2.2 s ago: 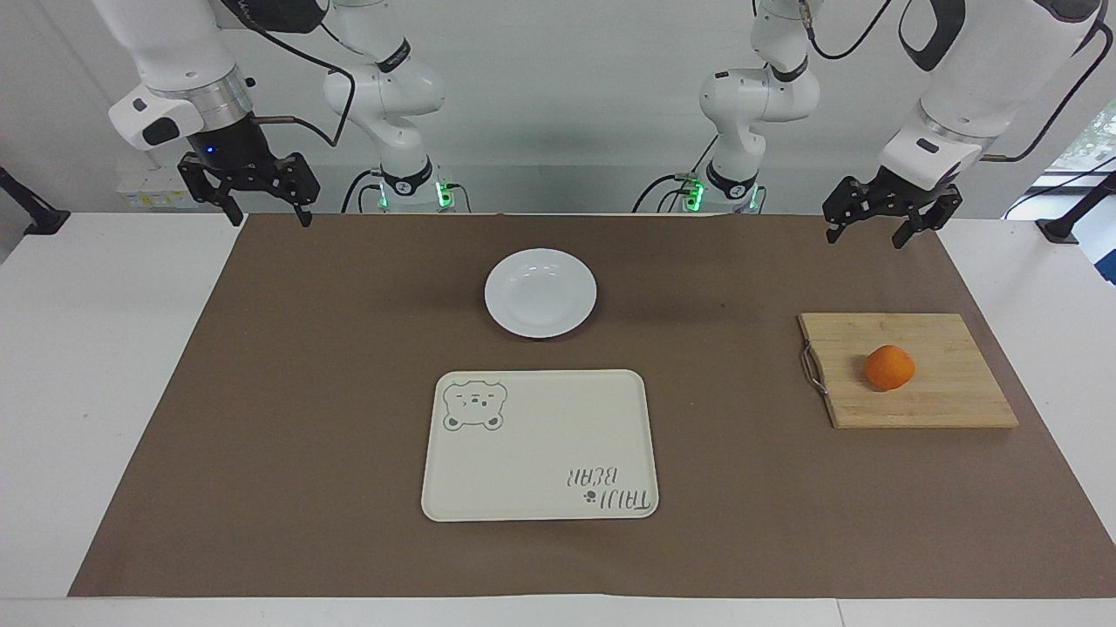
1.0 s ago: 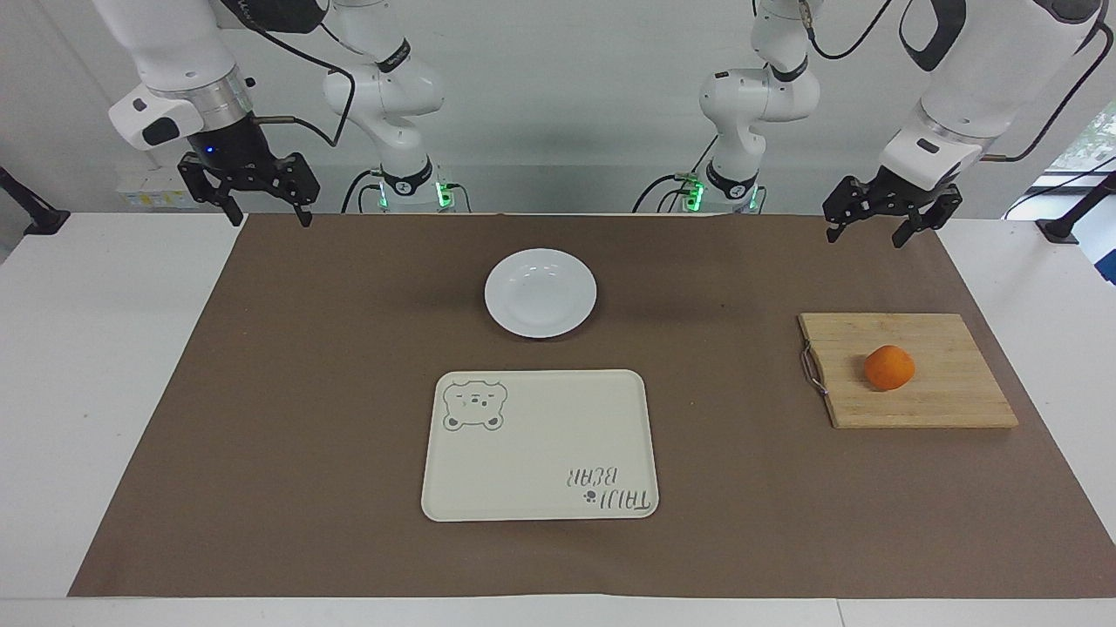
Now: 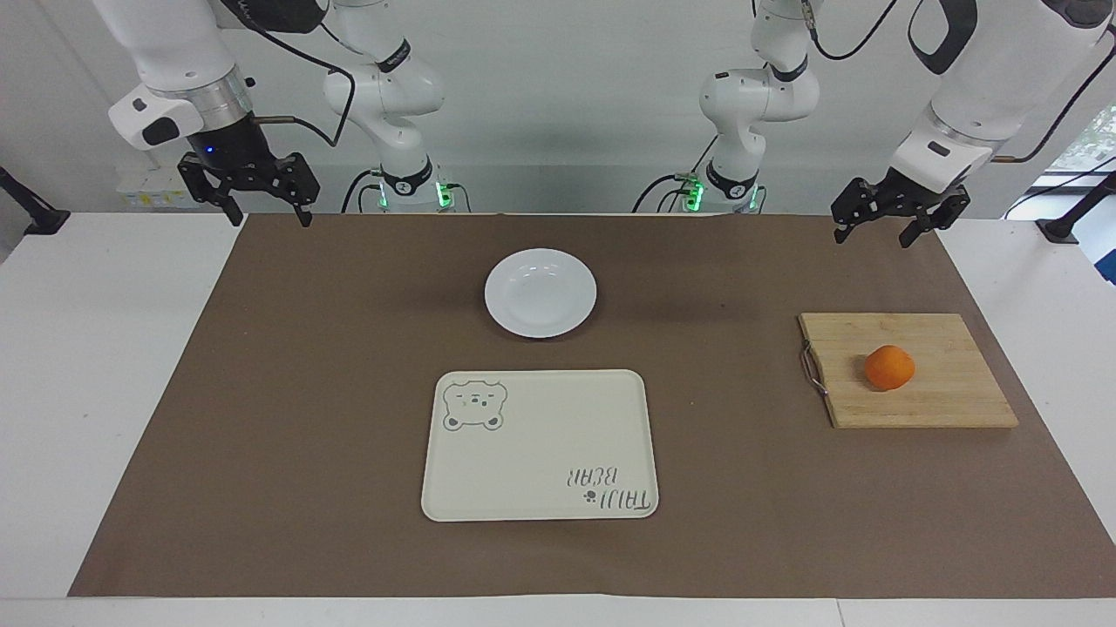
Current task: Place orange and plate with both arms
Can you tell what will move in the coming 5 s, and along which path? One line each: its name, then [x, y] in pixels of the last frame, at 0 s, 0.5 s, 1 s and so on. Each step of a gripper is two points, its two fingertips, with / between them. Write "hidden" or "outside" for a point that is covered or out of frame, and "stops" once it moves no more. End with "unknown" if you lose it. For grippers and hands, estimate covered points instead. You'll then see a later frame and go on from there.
orange: [889, 367] [889, 367] [889, 367] [889, 367] [889, 367] [889, 367] [891, 367] [900, 365] [912, 359] [931, 346] [916, 316]
robot's left gripper: [843, 239]/[903, 242] [876, 251]/[935, 256] [905, 270]/[963, 276] [909, 298]/[965, 303] [894, 340]/[946, 345] [871, 357]/[920, 362] [863, 364]/[905, 368] [877, 363]/[910, 365] [880, 361]/[914, 364] [901, 346]/[937, 349] [890, 312]/[927, 314]

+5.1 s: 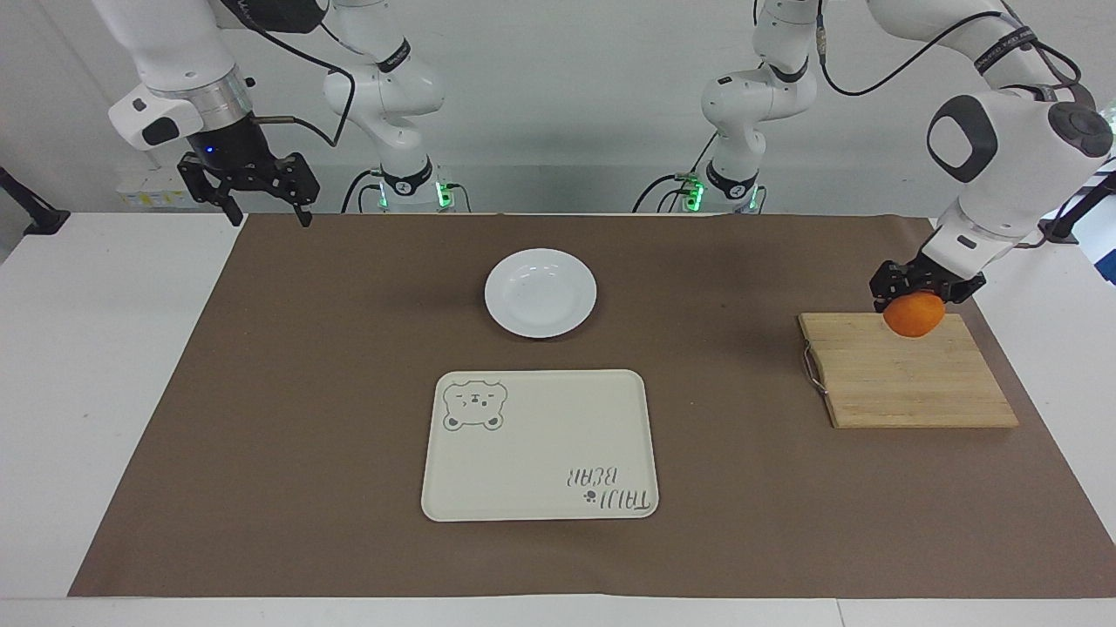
orange: [914, 312] [822, 311] [727, 293] [644, 270] [581, 275] [557, 286] [541, 296] stops
robot's left gripper: [881, 310]/[918, 312] [792, 311]/[830, 310] [698, 296]/[735, 292] [617, 272]/[652, 268] [559, 280]/[592, 278] [530, 288]/[561, 285] [520, 294]/[561, 290] [559, 282]/[605, 276] [632, 299]/[682, 294] [733, 298]/[787, 298] [808, 290]/[864, 292]

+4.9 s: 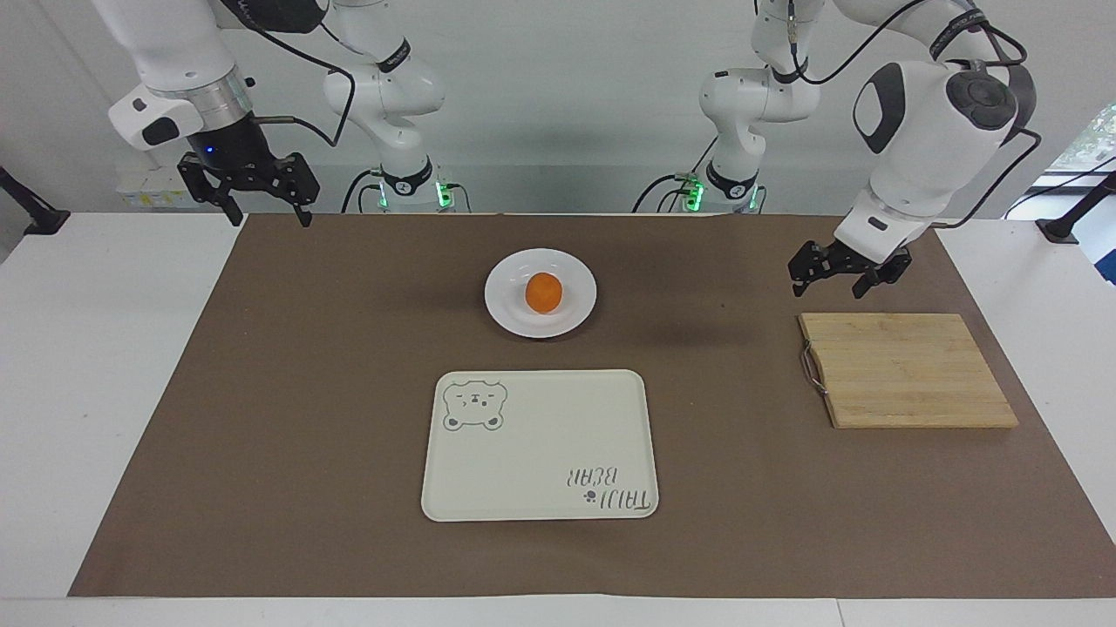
robot's left gripper: [799, 294]/[854, 295] [848, 265]/[908, 266] [861, 262]/[922, 263] [861, 262]/[923, 263] [862, 262]/[923, 263] [862, 262]/[923, 263] [865, 261]/[926, 262] [873, 249]/[937, 249] stops
robot's right gripper: [240, 221]/[304, 222] [240, 221]/[304, 222] [240, 221]/[304, 222] [240, 221]/[304, 222] [240, 221]/[304, 222] [240, 221]/[304, 222] [240, 221]/[304, 222] [240, 221]/[304, 222] [254, 223]/[318, 222] [323, 235]/[377, 220] [396, 294]/[437, 269]

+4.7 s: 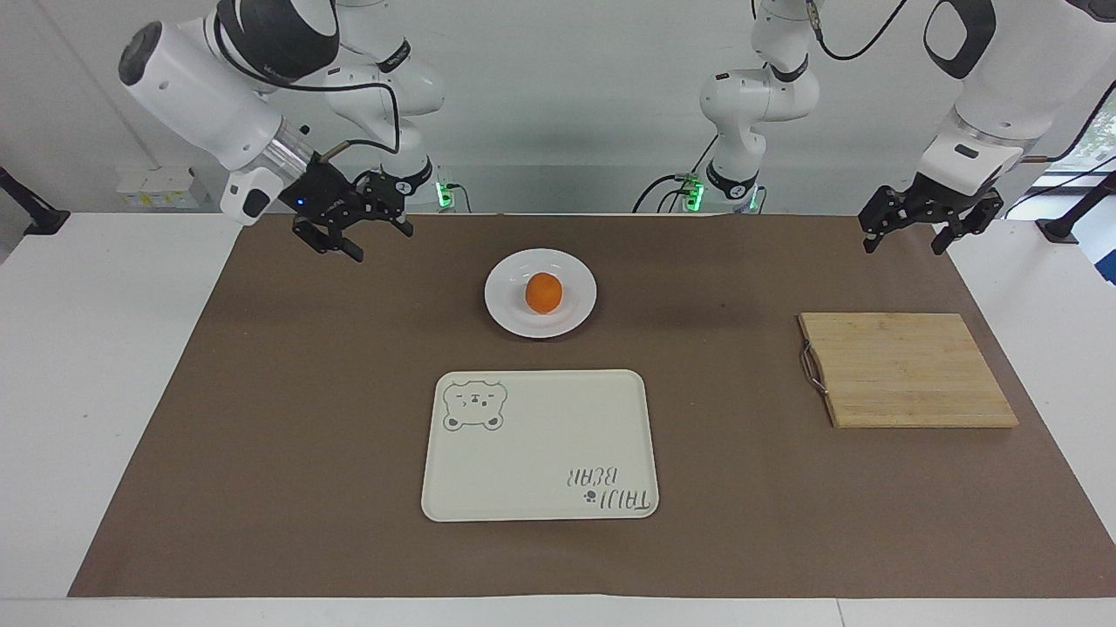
orange: [544, 293] [544, 293] [544, 293] [544, 293] [544, 293] [544, 293] [544, 293] [544, 293] [552, 288] [559, 292] [561, 313]
white plate: [541, 293] [541, 293] [541, 293] [541, 293] [541, 293] [541, 293] [541, 293] [541, 293] [546, 291] [552, 294] [556, 314]
robot's right gripper: [357, 251]/[404, 229] [426, 310]/[465, 284] [478, 317]/[504, 291] [484, 311]/[507, 287] [484, 299]/[506, 276] [485, 291]/[506, 270] [492, 290]/[510, 272] [492, 294]/[508, 278] [503, 291]/[504, 290] [509, 294]/[509, 293] [512, 304]/[513, 303]

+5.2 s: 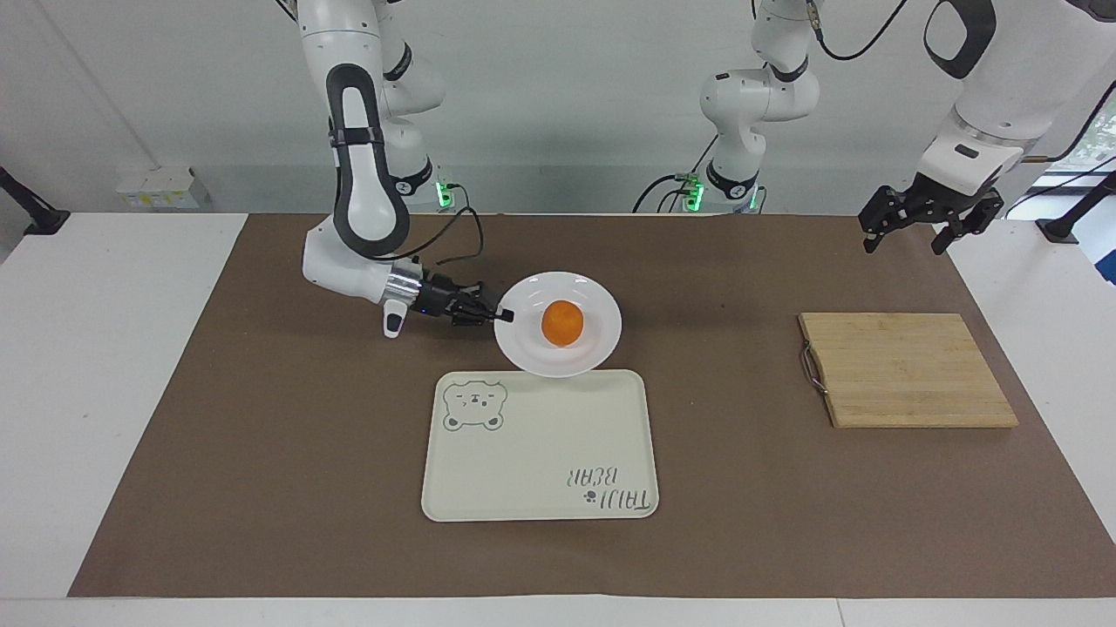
orange: [561, 322] [555, 381] [547, 433] [558, 436] [549, 431] stops
white plate: [558, 324] [550, 378] [542, 429] [553, 431] [542, 427] stops
robot's right gripper: [511, 319]/[512, 318] [501, 365]/[502, 364] [489, 420]/[490, 419] [504, 418]/[505, 417] [494, 415]/[495, 415] [479, 417]/[493, 411] [431, 421]/[469, 406] [367, 407]/[420, 389] [302, 349]/[358, 338] [259, 303]/[319, 295] [239, 255]/[303, 250]

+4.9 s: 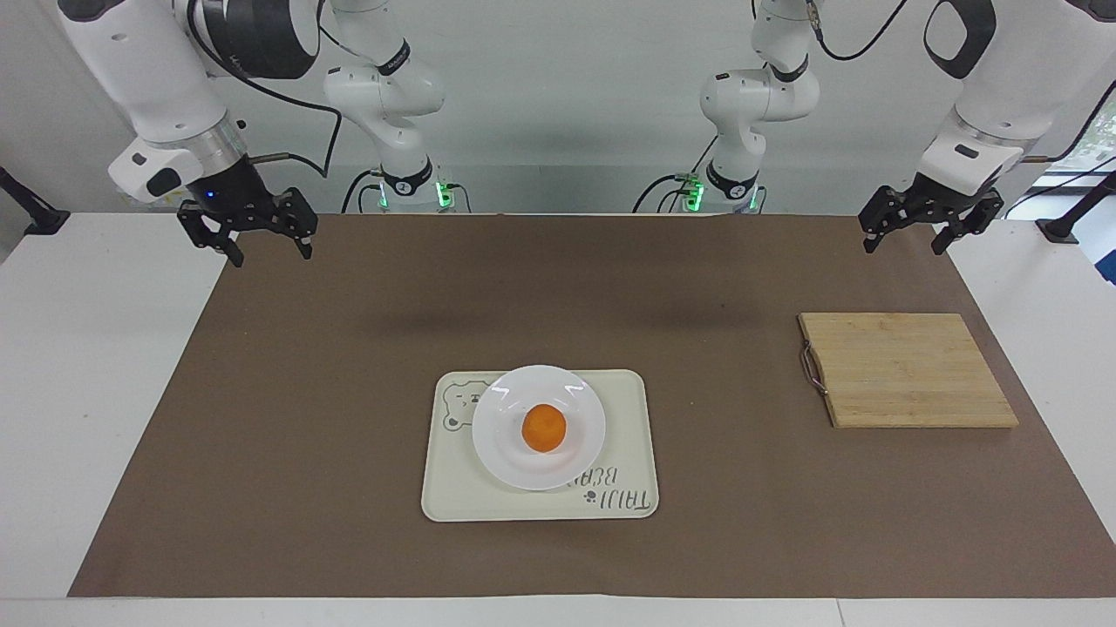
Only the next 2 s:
robot's right gripper: [242, 261]/[305, 254] [237, 227]/[299, 226] [233, 223]/[296, 223] [229, 213]/[294, 214] [228, 210]/[294, 211]

